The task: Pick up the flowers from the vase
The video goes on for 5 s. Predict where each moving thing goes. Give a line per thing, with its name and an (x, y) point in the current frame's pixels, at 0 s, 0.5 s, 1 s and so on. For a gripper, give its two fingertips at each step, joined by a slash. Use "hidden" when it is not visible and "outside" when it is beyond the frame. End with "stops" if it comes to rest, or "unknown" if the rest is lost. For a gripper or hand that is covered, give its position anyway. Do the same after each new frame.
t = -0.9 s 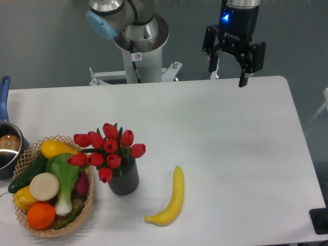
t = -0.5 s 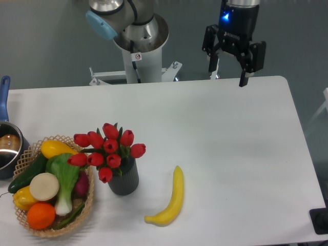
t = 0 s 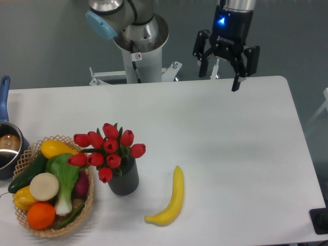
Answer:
gripper: (233, 89)/(203, 76) (222, 98)/(189, 89) (194, 112)/(165, 98) (170, 123)/(142, 106) (152, 138)/(127, 118) (140, 150)/(118, 128) (135, 154)/(113, 132) (130, 161)/(109, 138) (126, 162)/(106, 139) (120, 167)/(101, 142) (116, 167)/(100, 148)

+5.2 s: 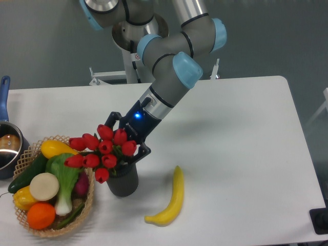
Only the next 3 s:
red tulip bouquet: (104, 154) (101, 153) (105, 147) (106, 137) (107, 120) (115, 101) (153, 85)
gripper: (114, 166)/(102, 150) (111, 164)/(103, 153) (114, 160)/(105, 149) (112, 154)/(101, 142) (111, 141)/(98, 128) (118, 123)/(103, 110) (156, 108)/(139, 95)

